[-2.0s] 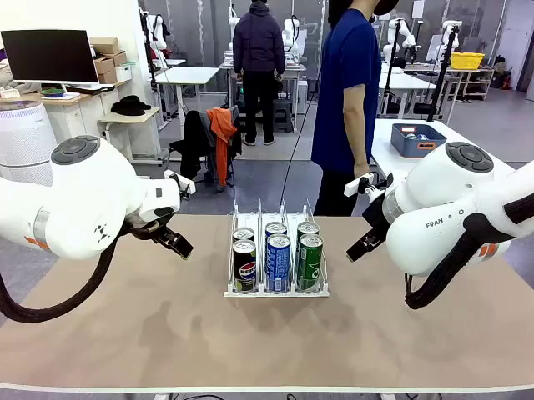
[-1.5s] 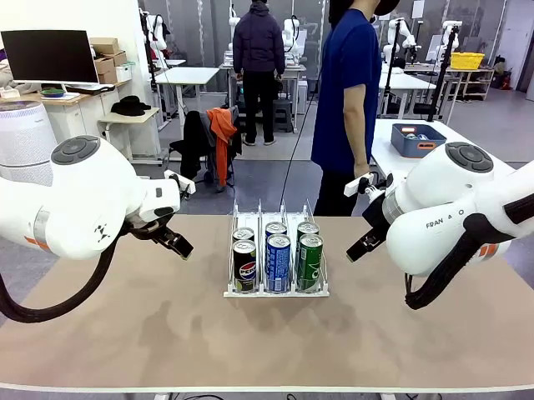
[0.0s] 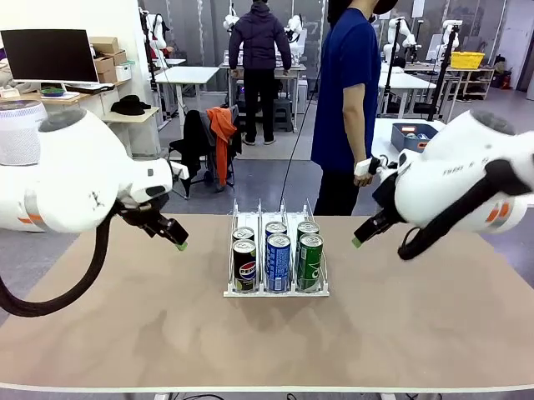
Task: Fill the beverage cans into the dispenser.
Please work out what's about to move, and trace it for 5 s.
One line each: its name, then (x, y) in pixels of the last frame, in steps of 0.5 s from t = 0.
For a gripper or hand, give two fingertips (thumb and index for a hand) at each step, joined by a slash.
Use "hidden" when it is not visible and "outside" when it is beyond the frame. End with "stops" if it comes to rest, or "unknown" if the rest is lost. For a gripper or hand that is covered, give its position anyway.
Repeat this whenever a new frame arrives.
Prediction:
robot's left gripper: (182, 246)/(155, 233) (160, 215)/(143, 202) (133, 187)/(125, 169) (134, 187)/(125, 169) (131, 166)/(124, 147) (122, 120)/(116, 99) (119, 104)/(111, 84) (121, 105)/(113, 84) (122, 105)/(114, 84) (124, 90)/(118, 72) (121, 80)/(115, 62)
robot's right gripper: (382, 226)/(358, 239) (400, 191)/(379, 198) (417, 163)/(400, 168) (419, 162)/(401, 169) (421, 147)/(404, 154) (434, 95)/(417, 102) (444, 67)/(426, 73) (443, 66)/(425, 72) (443, 66)/(425, 72) (453, 59)/(439, 61) (456, 51)/(442, 52)

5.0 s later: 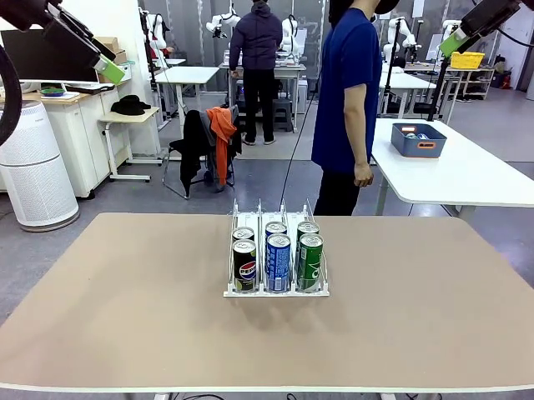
blue-grey plastic basket: (418, 140) (418, 140) (418, 140) (418, 140) (418, 140) (418, 140) (418, 140) (418, 140) (418, 140) (418, 136) (415, 118)
hand on the left: (371, 182)/(366, 185) (372, 182)/(367, 185) (372, 182)/(367, 185) (371, 182)/(366, 185) (371, 182)/(366, 185) (370, 182)/(365, 185) (370, 182)/(365, 185) (375, 174)/(370, 177) (400, 129)/(395, 136) (432, 139)/(431, 146) (430, 117)/(428, 125)
hand on the right: outside outside outside outside outside outside outside outside (387, 132)/(384, 136) (407, 118)/(412, 121) (406, 100)/(413, 103)
robot's left gripper: (121, 80)/(115, 62) (121, 66)/(115, 49) (124, 55)/(117, 40) stops
robot's right gripper: (456, 51)/(442, 52) (456, 50)/(441, 52) (454, 46)/(439, 48) (454, 45)/(438, 47) (455, 31)/(438, 35) stops

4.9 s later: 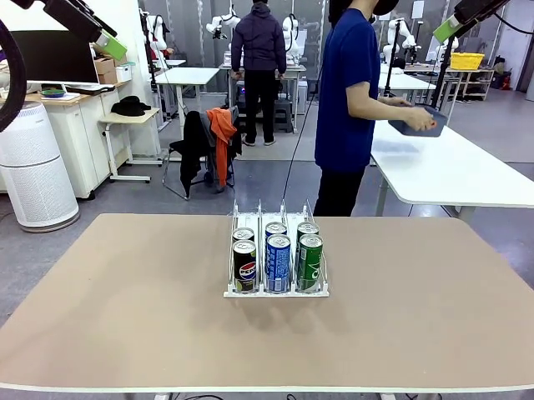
blue-grey plastic basket: (417, 120) (408, 108) (384, 116) (357, 129) (298, 130) (269, 138) (263, 144) (261, 141) (267, 134) (270, 135) (271, 135)
hand on the left: (434, 121)/(431, 128) (416, 101)/(415, 112) (375, 104)/(375, 116) (329, 114)/(330, 126) (255, 108)/(252, 119) (224, 117)/(218, 129) (216, 124)/(212, 136) (215, 125)/(210, 135) (228, 116)/(222, 127) (260, 119)/(253, 127) (268, 121)/(262, 127)
hand on the right: (406, 102)/(413, 106) (406, 89)/(414, 93) (397, 97)/(407, 101) (387, 112)/(396, 114) (342, 116)/(351, 125) (319, 123)/(325, 132) (310, 128)/(319, 138) (304, 120)/(317, 135) (305, 117)/(321, 138) (309, 116)/(323, 140) (310, 117)/(322, 144)

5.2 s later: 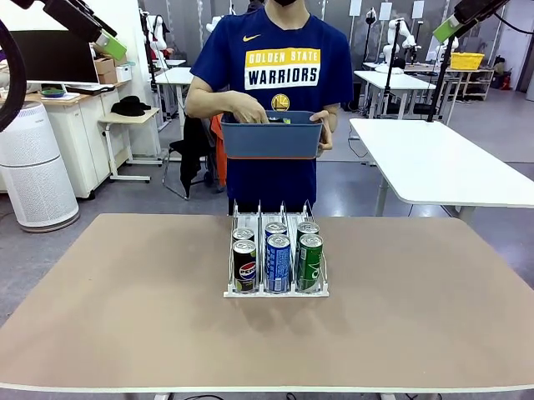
black beverage can with lime-green base: (270, 124) (239, 70) (167, 93) (153, 99) (153, 100) (156, 101) (160, 103) (163, 107) (160, 108) (157, 112) (156, 113)
blue-grey plastic basket: (271, 135) (278, 132) (273, 129) (266, 131) (265, 136) (270, 136) (273, 138) (276, 142) stops
green beverage can: hidden hidden hidden hidden (259, 132) hidden (268, 134) (270, 136) stops
hand on the left: (270, 122)/(263, 127) (236, 69)/(239, 80) (181, 91)/(157, 102) (171, 96)/(141, 108) (170, 98)/(140, 109) (174, 99)/(144, 109) (178, 100)/(147, 111) (180, 103)/(149, 114) (177, 105)/(147, 116) (173, 108)/(144, 119) (173, 108)/(143, 120)
hand on the right: (310, 118)/(322, 145) (316, 118)/(328, 145) (313, 113)/(323, 141) (306, 114)/(318, 142) (305, 118)/(317, 146) (311, 118)/(322, 147) (314, 121)/(325, 150) (316, 123)/(328, 152) (317, 125)/(328, 155) stops
robot's left gripper: (123, 55)/(116, 39) (123, 55)/(116, 39) (123, 55)/(116, 39) (123, 55)/(116, 39) (123, 55)/(116, 39) (123, 55)/(116, 39) (123, 55)/(116, 39) (119, 52)/(110, 39) (121, 72)/(111, 59) (130, 86)/(119, 72) (133, 88)/(121, 73)

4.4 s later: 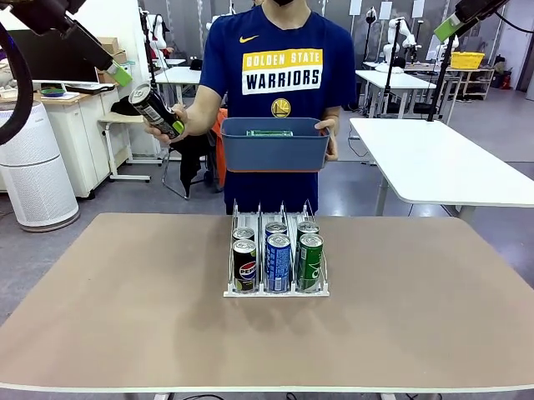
black beverage can with lime-green base: (157, 112) (156, 112) (156, 113) (155, 112) (156, 112) (155, 112) (154, 109) (152, 106) stops
robot's left gripper: (129, 84)/(118, 70) (133, 88)/(122, 73) (133, 88)/(121, 73) (133, 88)/(121, 73) (135, 89)/(123, 74) (144, 97)/(131, 80) (147, 107)/(134, 89) (149, 106)/(134, 90) (150, 108)/(134, 92) (151, 107)/(136, 92) (149, 105)/(146, 102)

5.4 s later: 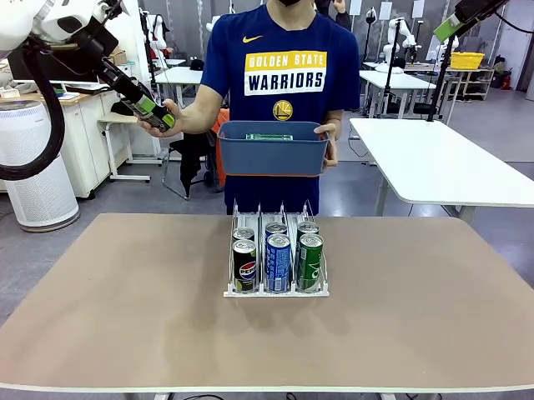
black beverage can with lime-green base: (149, 105) (149, 105) (149, 105) (149, 105) (149, 106) (149, 106) (153, 110) (167, 127) (190, 156) (200, 170) (202, 171)
blue-grey plastic basket: (272, 148) (273, 148) (272, 147) (270, 145) (269, 139) (272, 141) (276, 140) (279, 139) stops
green beverage can: (270, 143) (270, 142) (269, 141) (267, 139) (264, 134) (266, 135) (270, 134) (274, 134) stops
hand on the left: (165, 102)/(135, 114) (166, 102)/(135, 115) (166, 102)/(135, 115) (165, 102)/(135, 115) (177, 83)/(124, 120) (175, 95)/(137, 128) (197, 107)/(177, 139) (233, 116)/(227, 147) (233, 116)/(229, 148) stops
hand on the right: (315, 131)/(325, 162) (315, 130)/(325, 161) (314, 128)/(325, 159) (312, 127)/(323, 158) (310, 122)/(321, 152) (312, 122)/(324, 152) (316, 120)/(329, 150) (322, 117)/(332, 148) (324, 117)/(333, 146) stops
robot's left gripper: (151, 108)/(142, 99) (152, 109)/(142, 99) (152, 109)/(142, 99) (152, 109)/(142, 99) (152, 109)/(143, 100) (152, 109)/(143, 100) (153, 110)/(143, 100) (173, 121)/(161, 112) (199, 157)/(185, 145) (205, 168)/(192, 156) (207, 169)/(193, 156)

